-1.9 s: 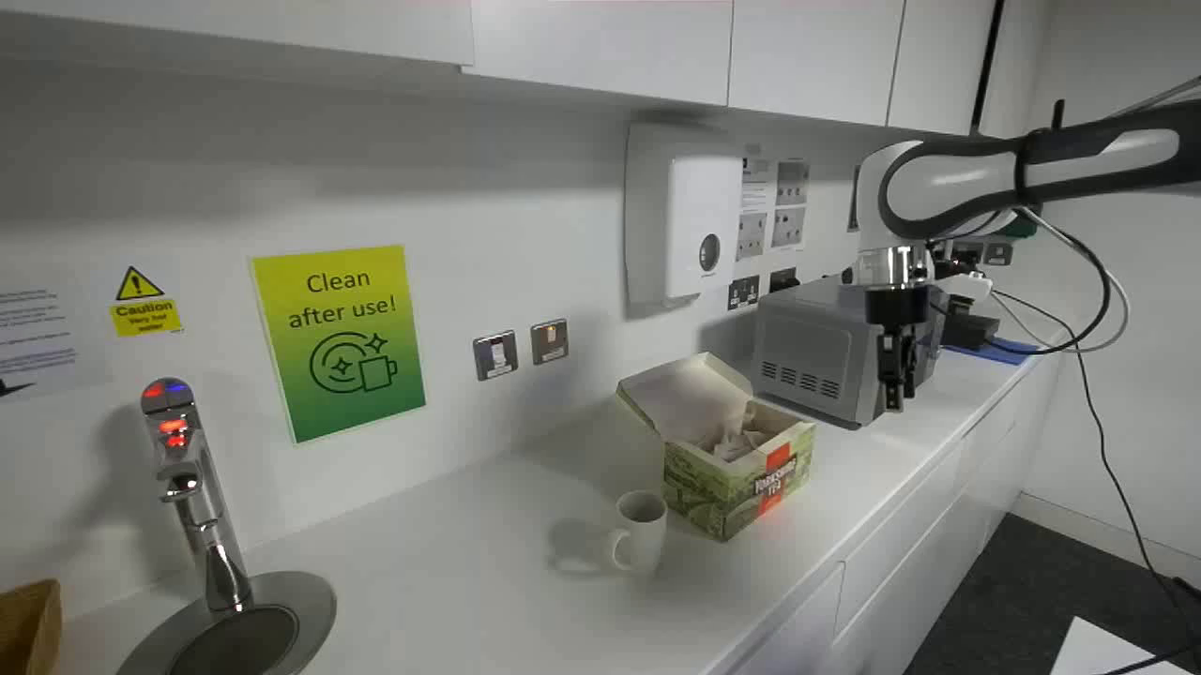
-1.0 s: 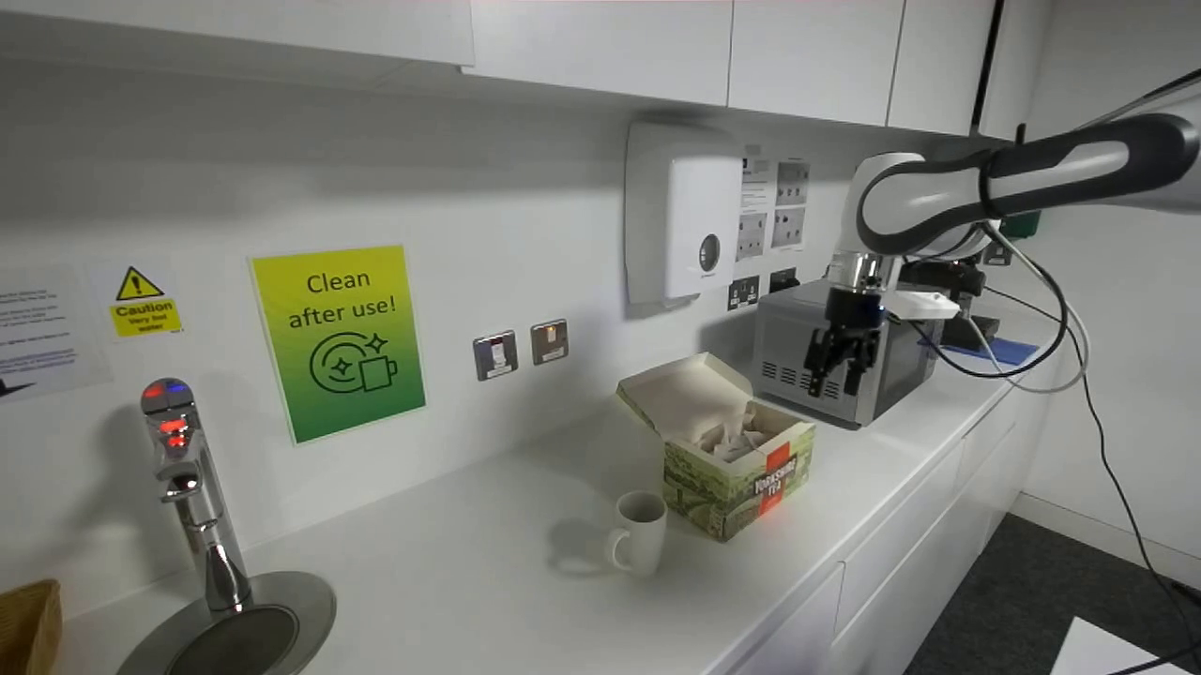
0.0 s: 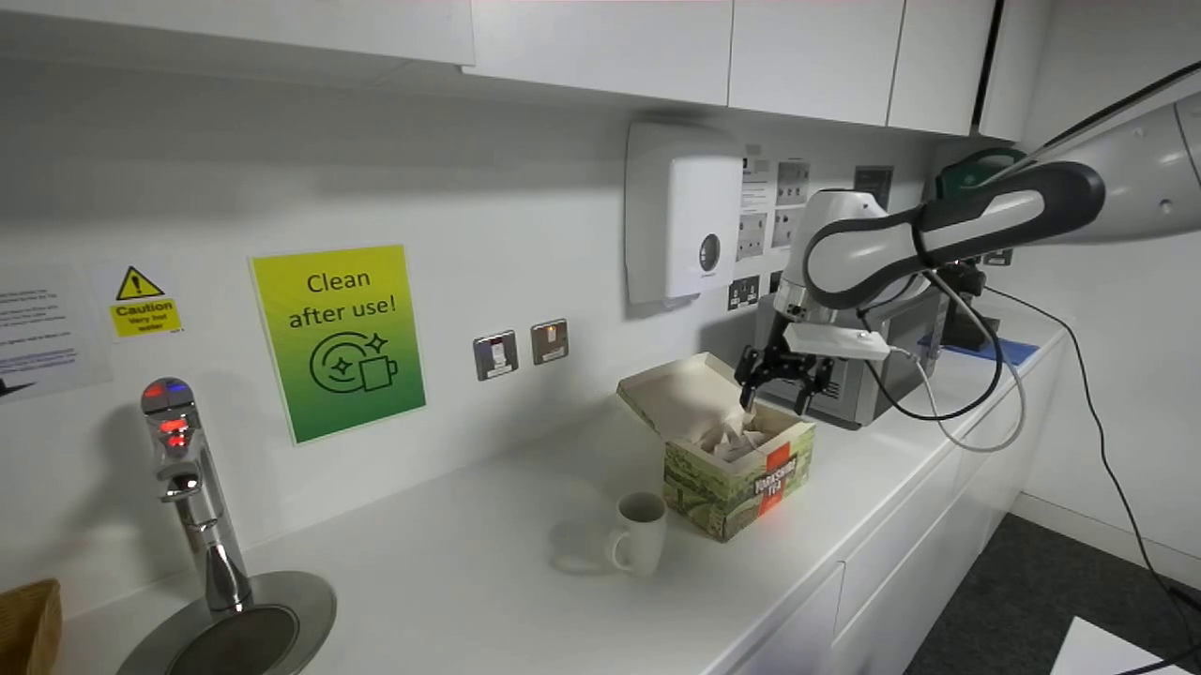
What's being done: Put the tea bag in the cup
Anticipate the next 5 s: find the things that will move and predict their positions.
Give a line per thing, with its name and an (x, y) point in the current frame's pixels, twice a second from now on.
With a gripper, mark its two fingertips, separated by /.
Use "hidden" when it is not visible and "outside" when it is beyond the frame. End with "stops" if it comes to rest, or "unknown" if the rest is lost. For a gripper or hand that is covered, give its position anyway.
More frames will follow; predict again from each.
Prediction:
gripper: (795, 412)/(746, 409) (787, 409)/(739, 403) (779, 413)/(729, 401) (774, 419)/(725, 404) (768, 427)/(719, 413) (765, 432)/(716, 419) (763, 436)/(717, 426) (747, 439)/(728, 434) (736, 436)/(735, 436) (724, 424)/(724, 424) (716, 415)/(716, 415)

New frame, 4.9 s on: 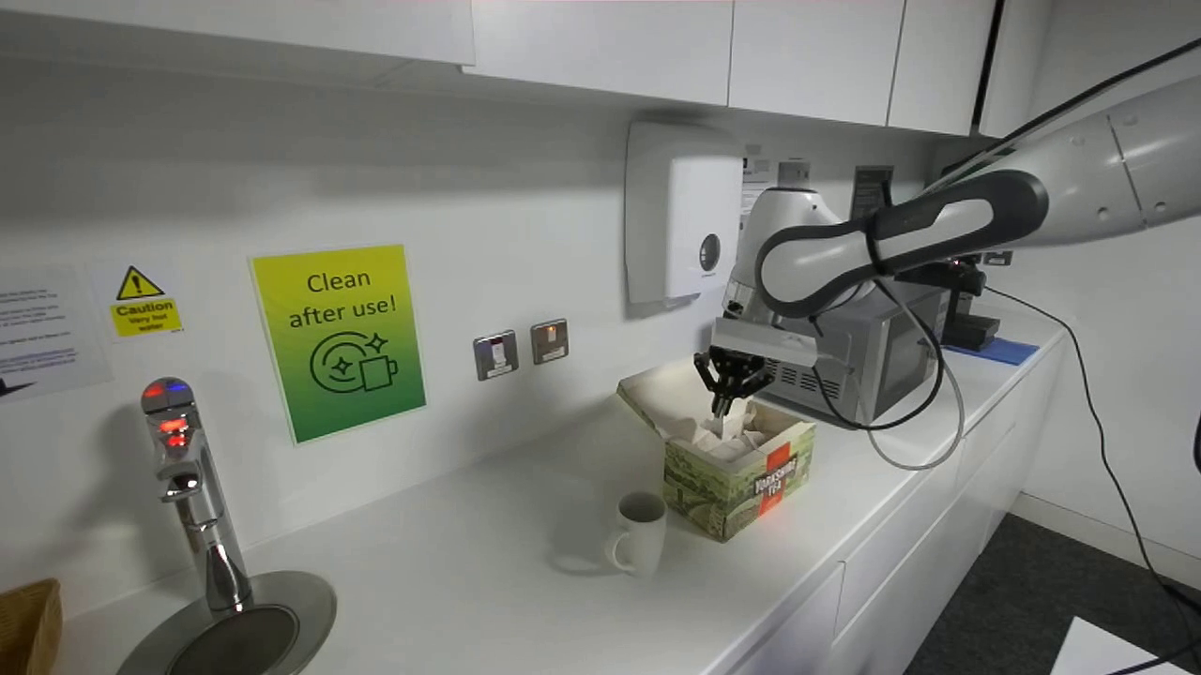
white tea bag: (724, 424) (710, 436) (696, 455) (686, 473) (674, 476) (661, 479) (648, 487) (640, 495) (637, 504) (638, 514) (638, 517)
gripper: (718, 415)/(717, 414) (708, 428)/(707, 428) (696, 448)/(695, 448) (686, 464)/(685, 464) (674, 472)/(673, 472) (661, 468)/(660, 468) (647, 476)/(646, 476) (640, 487)/(639, 487) (639, 493)/(638, 493) (641, 502)/(640, 502) (642, 504)/(641, 504)

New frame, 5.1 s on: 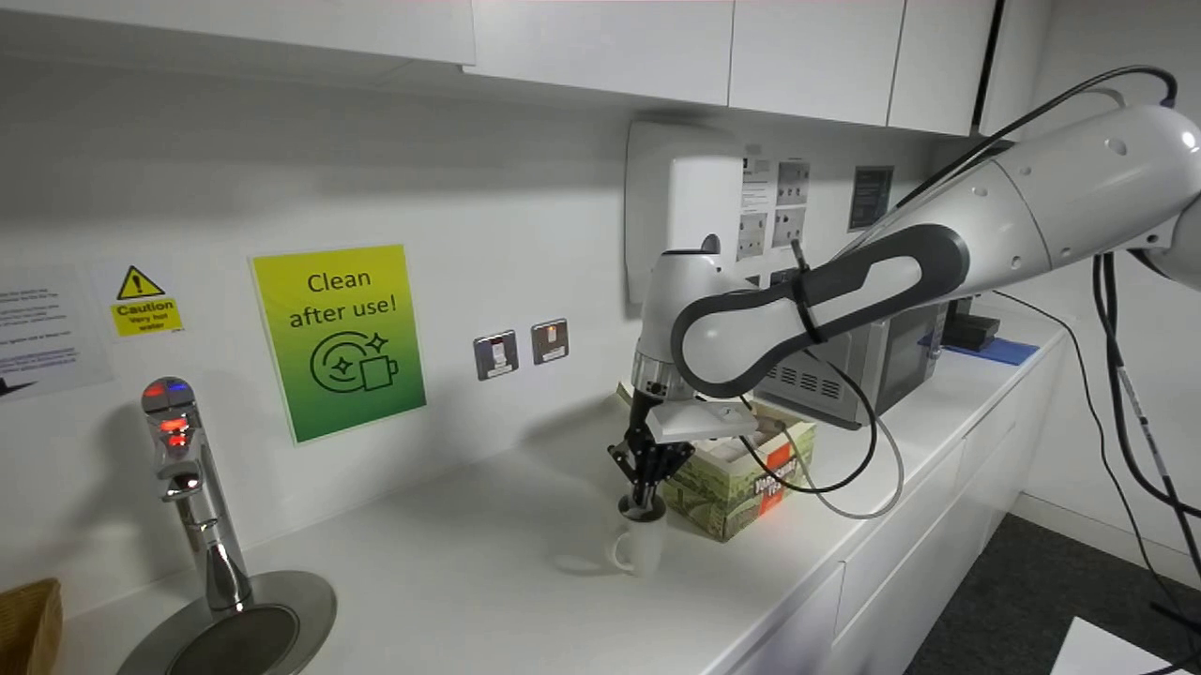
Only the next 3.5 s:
gripper: (642, 504)/(641, 504) (640, 509)/(639, 509) (635, 514)/(634, 515) (638, 511)/(623, 514) (644, 495)/(601, 502) (646, 480)/(594, 487) (652, 463)/(598, 469) (711, 436)/(657, 449)

